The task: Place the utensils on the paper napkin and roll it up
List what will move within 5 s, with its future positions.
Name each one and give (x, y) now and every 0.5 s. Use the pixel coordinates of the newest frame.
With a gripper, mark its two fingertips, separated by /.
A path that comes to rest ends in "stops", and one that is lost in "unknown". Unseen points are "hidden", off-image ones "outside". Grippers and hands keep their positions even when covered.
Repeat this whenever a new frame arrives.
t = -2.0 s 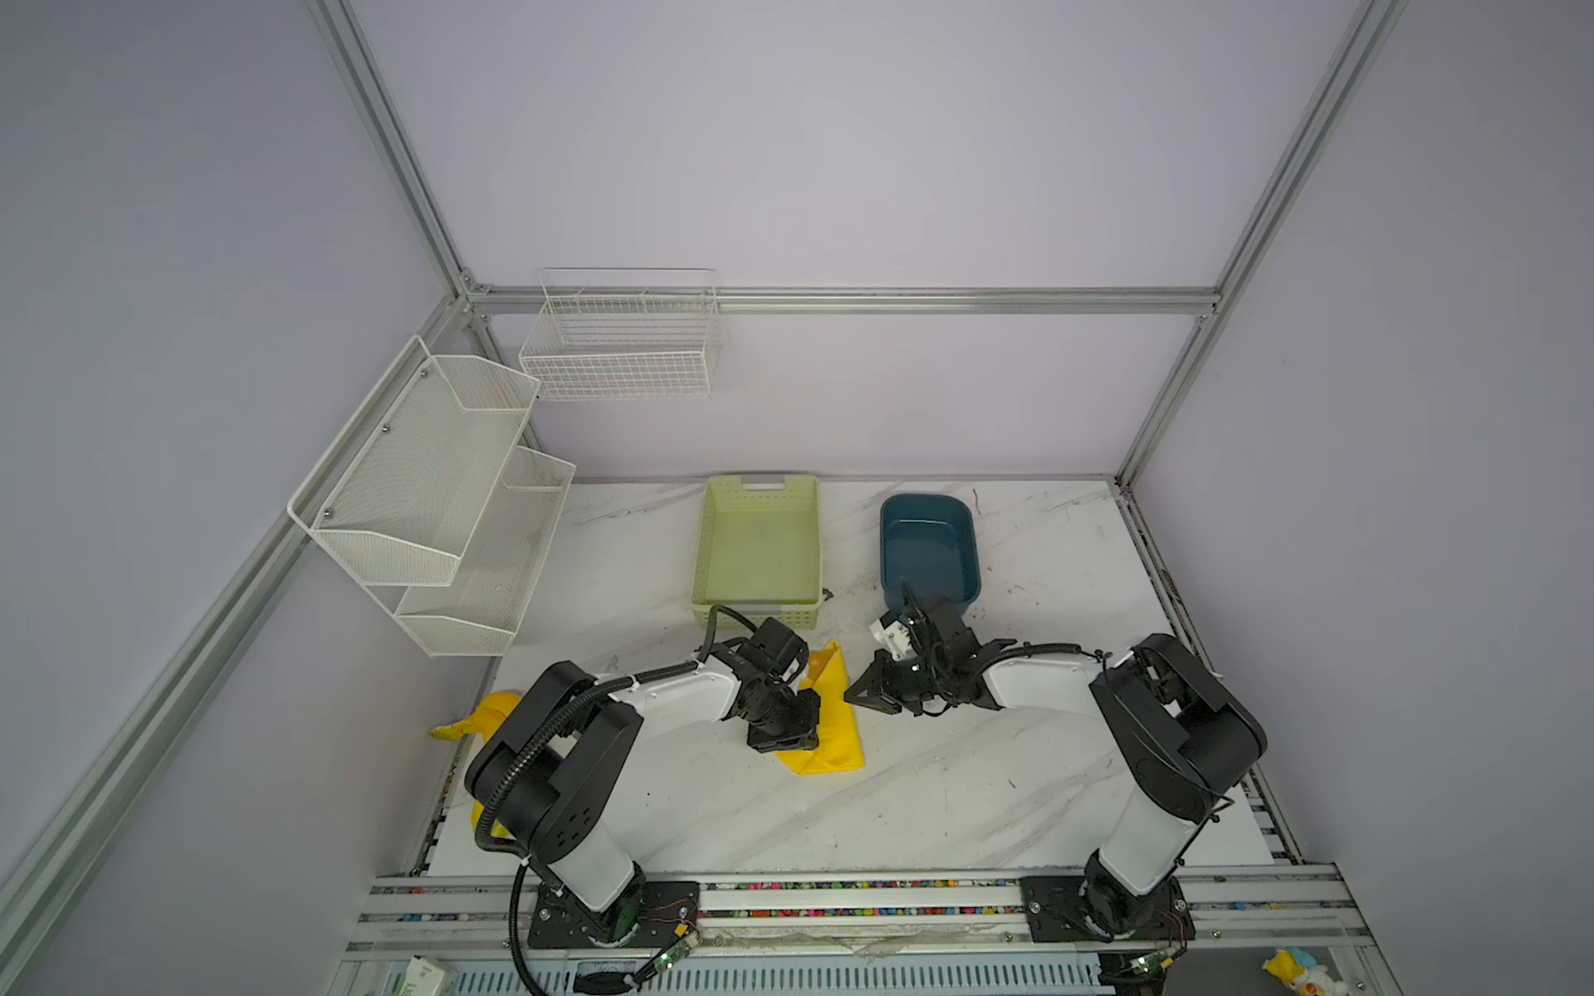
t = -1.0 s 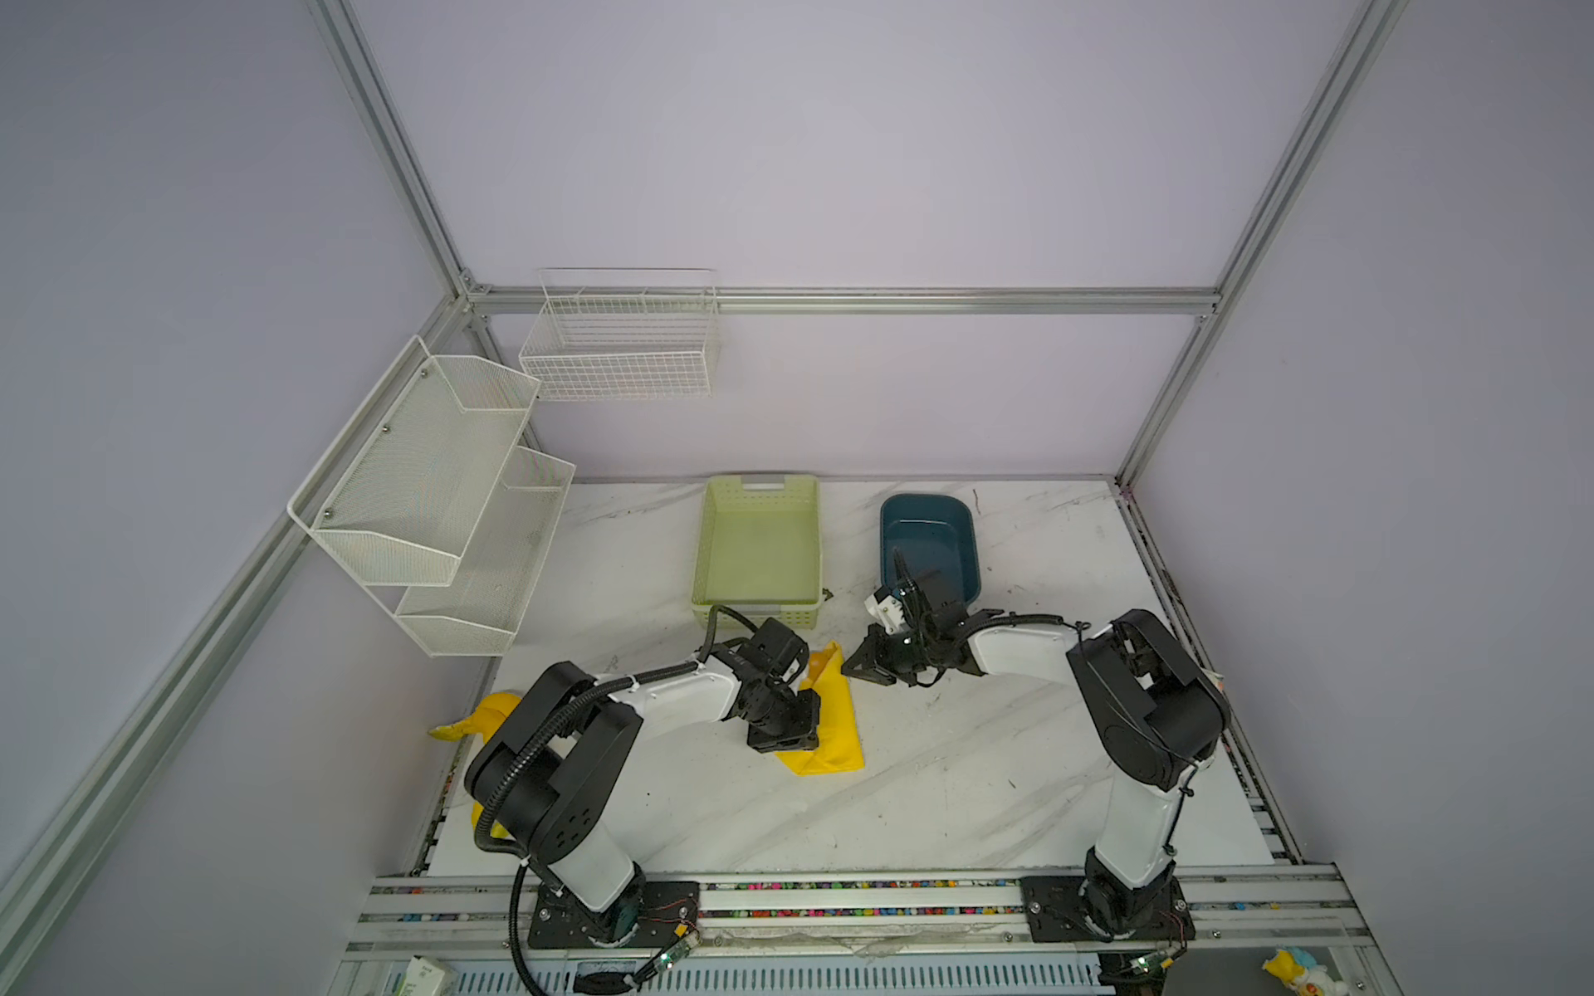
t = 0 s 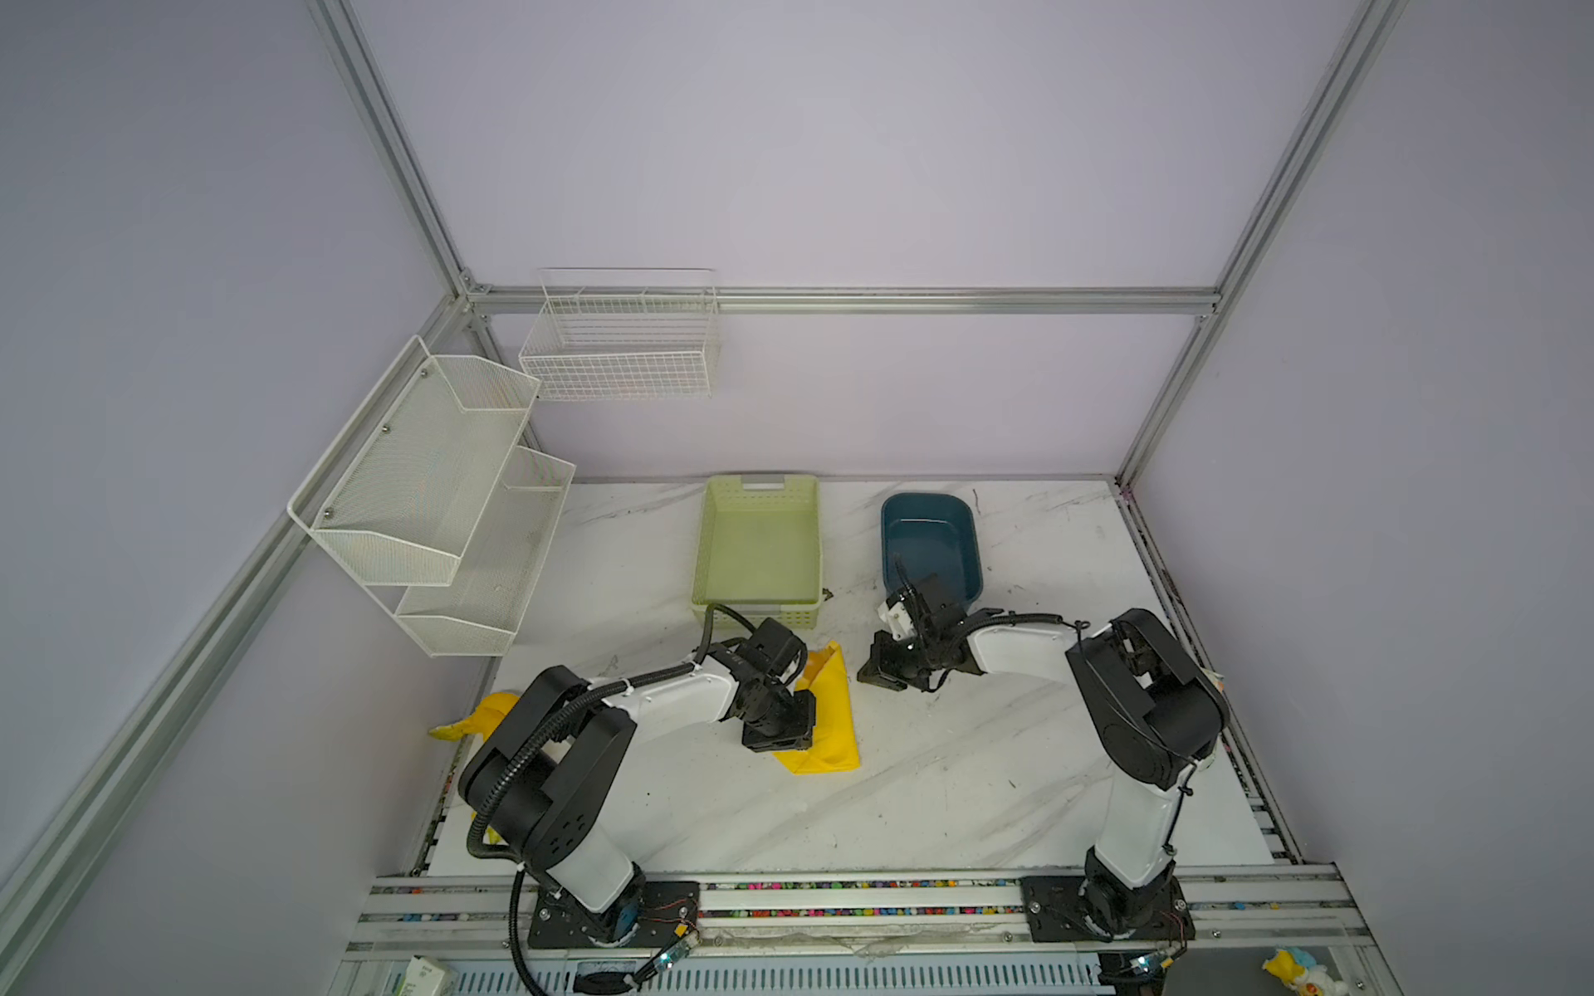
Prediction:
robot's right gripper: (860, 677)/(861, 677) (819, 682)/(820, 682) (811, 706)/(812, 706) (823, 698)/(824, 698) (819, 705)/(820, 705) (826, 721)/(827, 721) (826, 721)/(827, 721) (826, 720)/(827, 720) (822, 690)/(823, 690) stops

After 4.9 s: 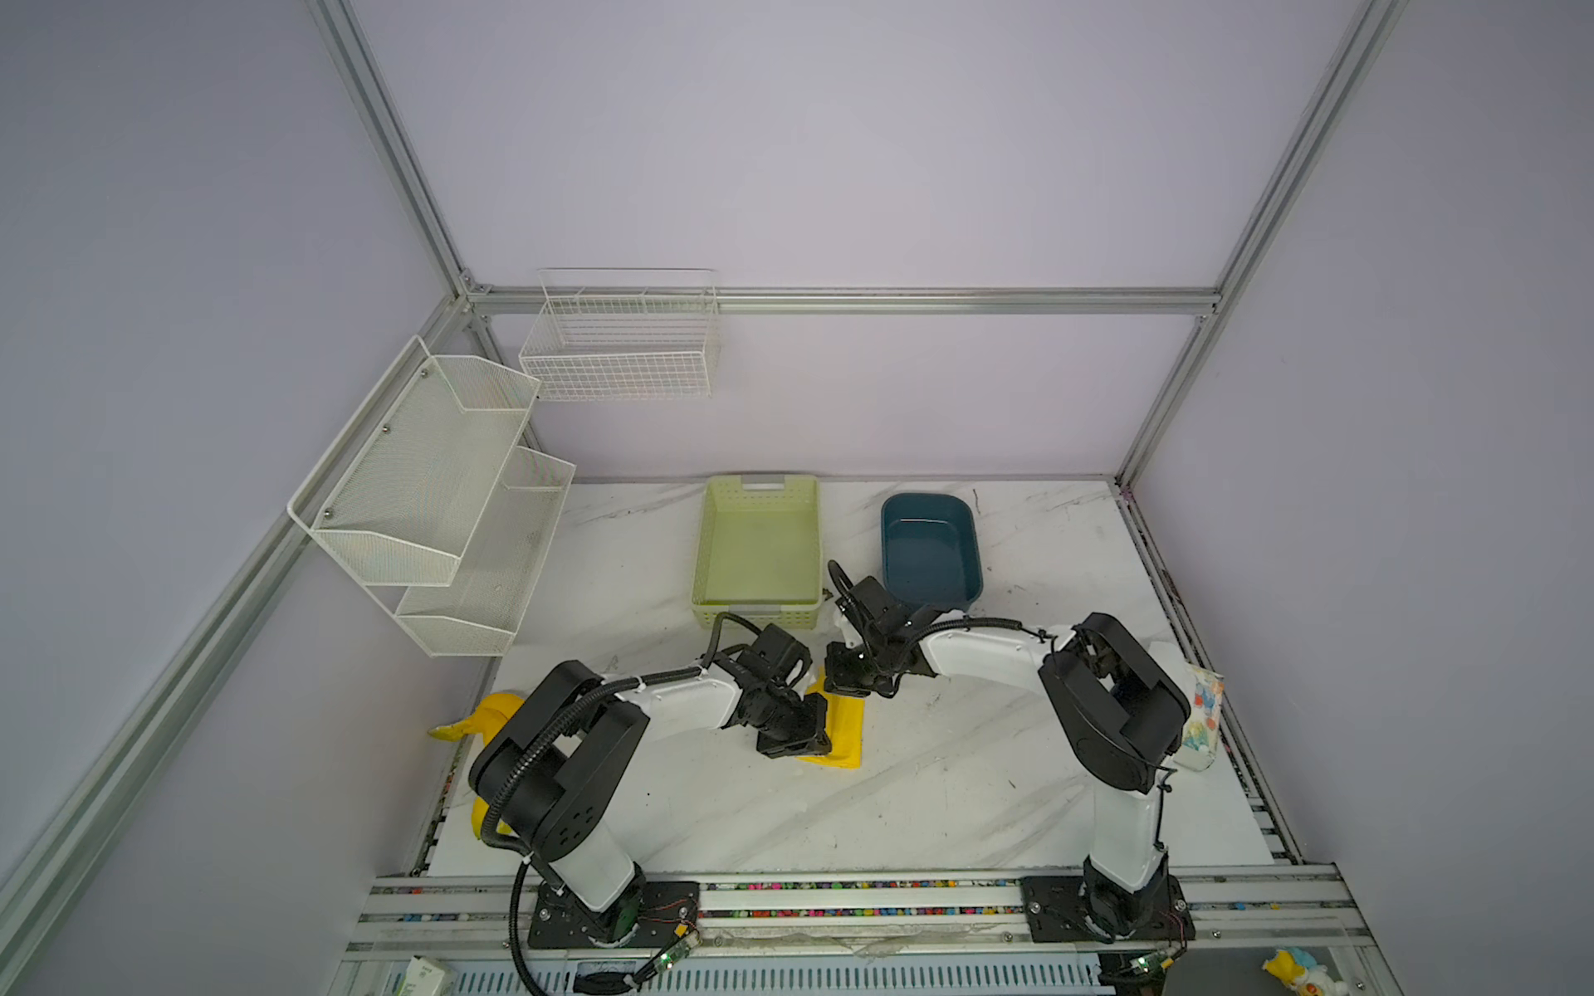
robot's left gripper: (828, 750)/(830, 750) (827, 749)/(828, 748) (813, 739)/(819, 738) (767, 712)/(783, 707) (760, 712)/(785, 705) (765, 728)/(791, 720) (783, 719)/(806, 712) (781, 727)/(803, 721) (791, 735)/(810, 729) (801, 737)/(812, 734) (796, 738)/(797, 738)

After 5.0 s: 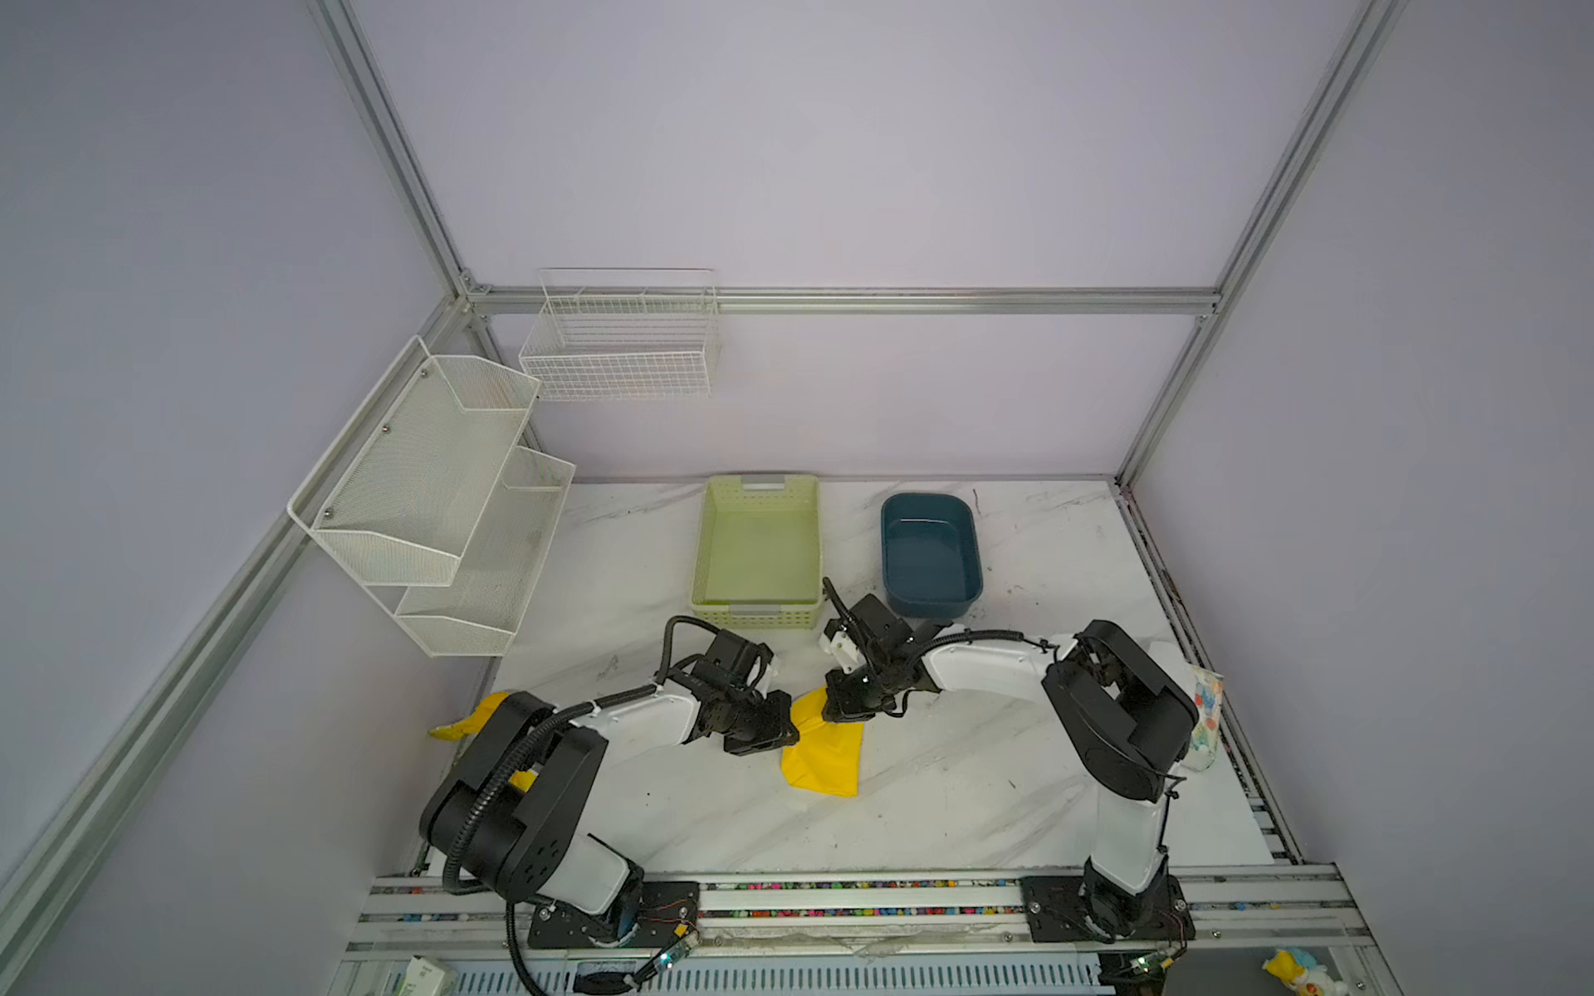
robot's right gripper: (826, 716)/(827, 716) (811, 714)/(812, 714) (805, 759)/(806, 759) (807, 764)/(808, 763) (814, 767)/(815, 767) (811, 767)/(811, 767) (809, 766)/(809, 766) (807, 766)/(808, 766) (810, 766)/(811, 766) (814, 783)/(815, 783) (809, 788)/(809, 788)

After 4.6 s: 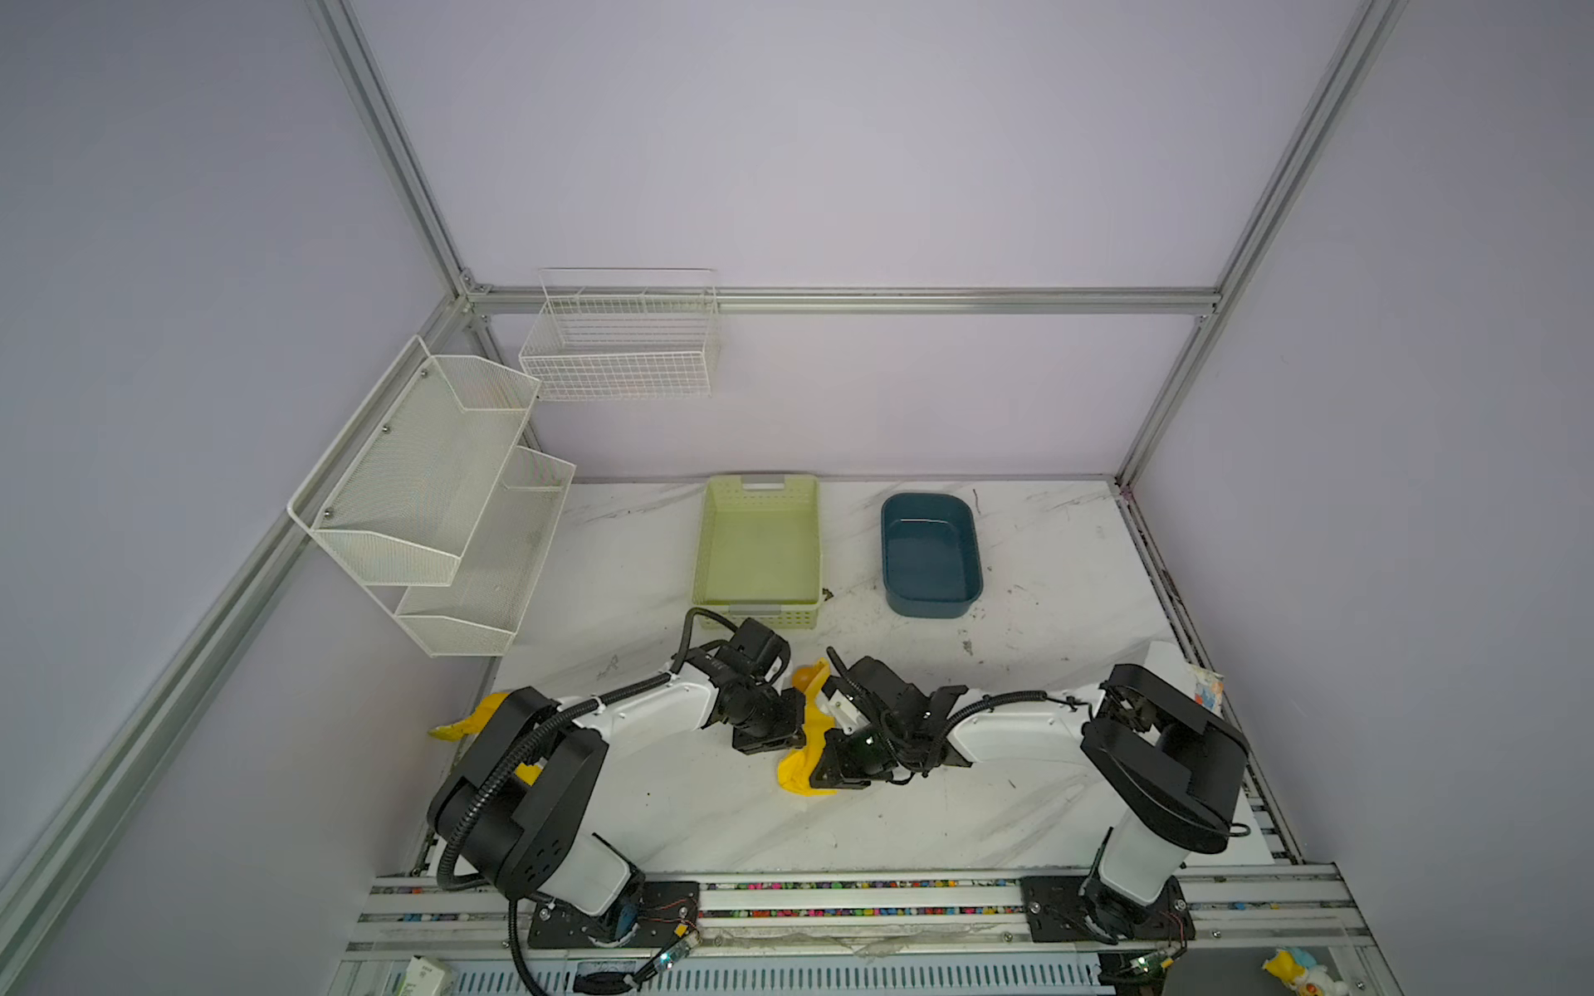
robot's left gripper: (804, 742)/(804, 742) (803, 742)/(803, 742) (814, 733)/(815, 732) (821, 744)/(821, 744) (822, 742)/(822, 742) (823, 739)/(823, 739) (832, 734)/(832, 734) (838, 738)/(838, 738) (838, 740)/(839, 740) (836, 739)/(854, 735) (839, 734)/(864, 726)
robot's right gripper: (812, 784)/(813, 784) (809, 789)/(809, 789) (805, 788)/(806, 788) (805, 786)/(809, 786) (847, 734)/(853, 735) (834, 739)/(843, 743) (833, 738)/(837, 741) (834, 739)/(838, 741) (843, 738)/(850, 741) (853, 727)/(860, 730) (858, 742)/(872, 749)

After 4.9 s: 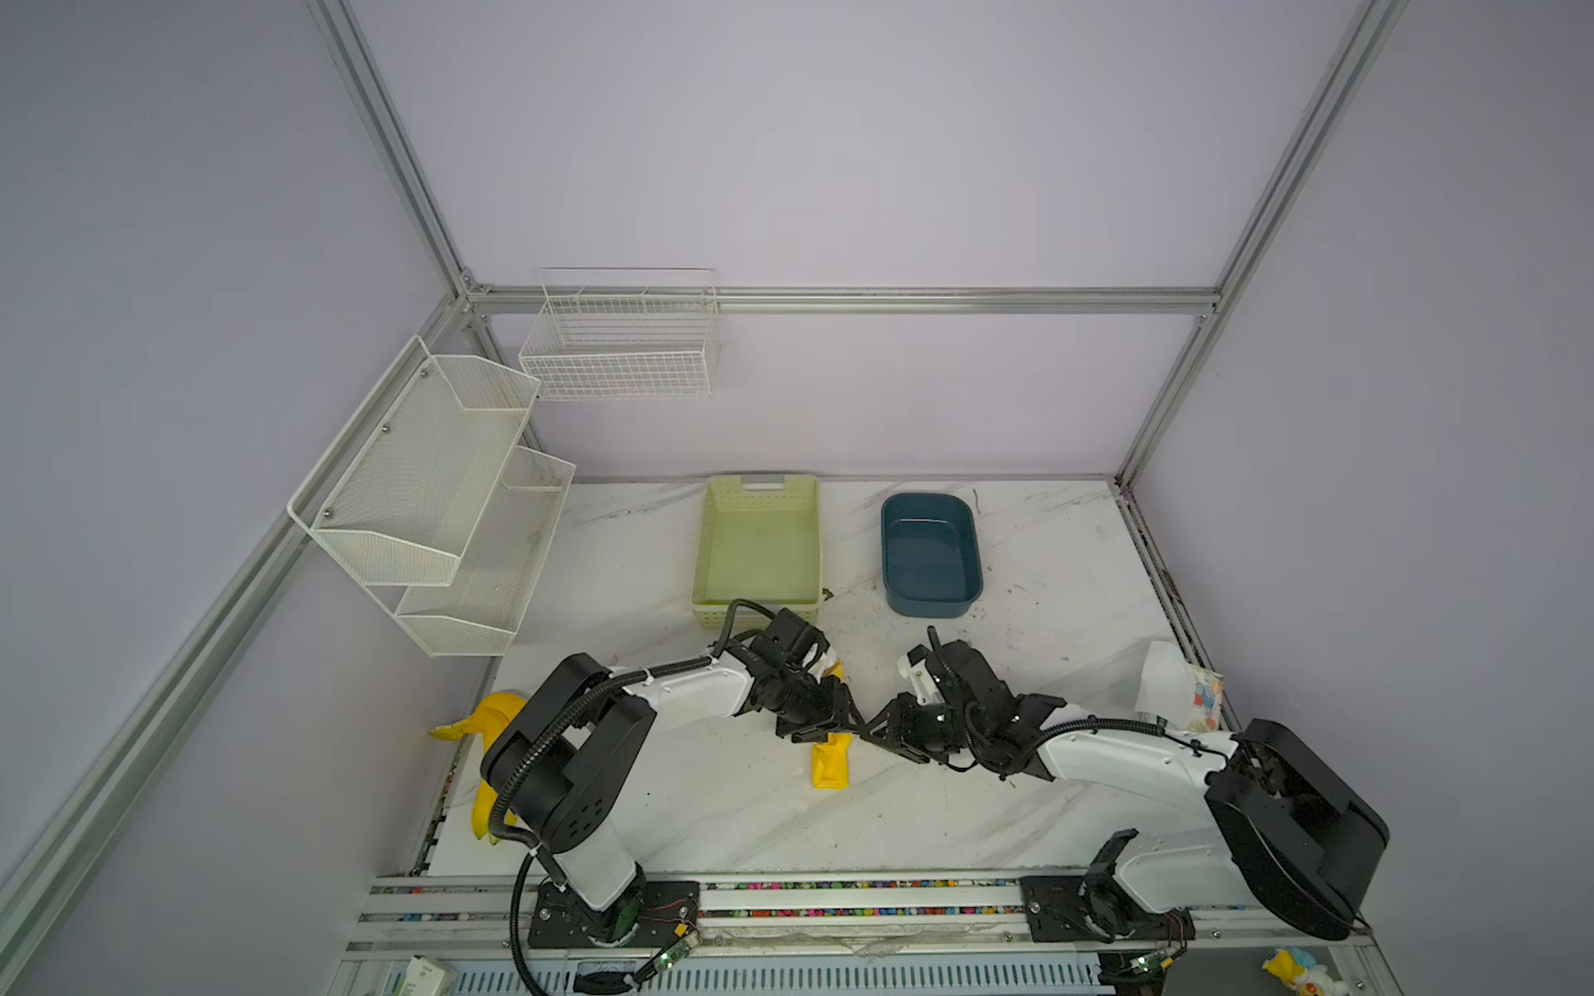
robot's left gripper: (838, 735)/(863, 728) (841, 733)/(867, 724) (842, 721)/(867, 711) (842, 723)/(867, 712) (844, 727)/(869, 717) (844, 732)/(864, 724) (844, 734)/(863, 726) (839, 738)/(855, 732) (845, 745)/(845, 745) (844, 769)/(845, 769) (846, 775)/(846, 775)
robot's right gripper: (862, 735)/(872, 740) (837, 740)/(862, 749) (837, 724)/(869, 724) (856, 723)/(881, 723) (869, 713)/(883, 715) (871, 702)/(886, 707) (863, 705)/(871, 708) stops

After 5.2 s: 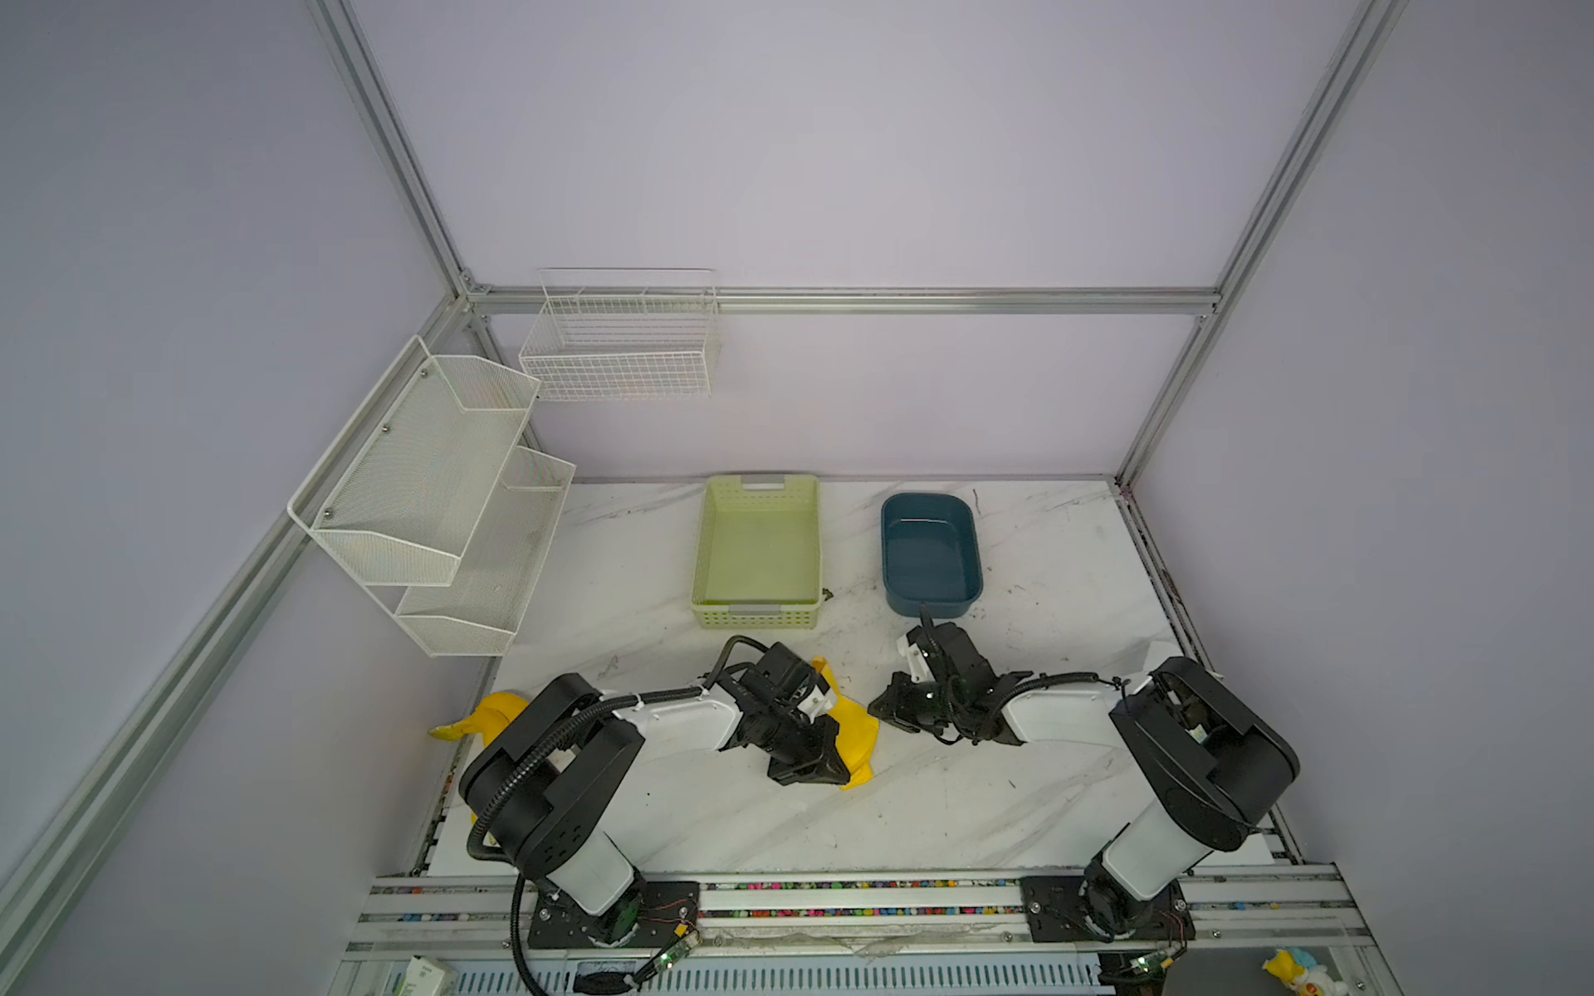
robot's left gripper: (848, 780)/(848, 780) (845, 789)/(845, 789) (850, 762)/(851, 761) (855, 788)/(856, 788) (859, 785)/(860, 785) (878, 770)/(878, 770) (874, 787)/(874, 787) (865, 742)/(865, 742) (851, 724)/(852, 724) (856, 731)/(856, 731) (852, 745)/(853, 745)

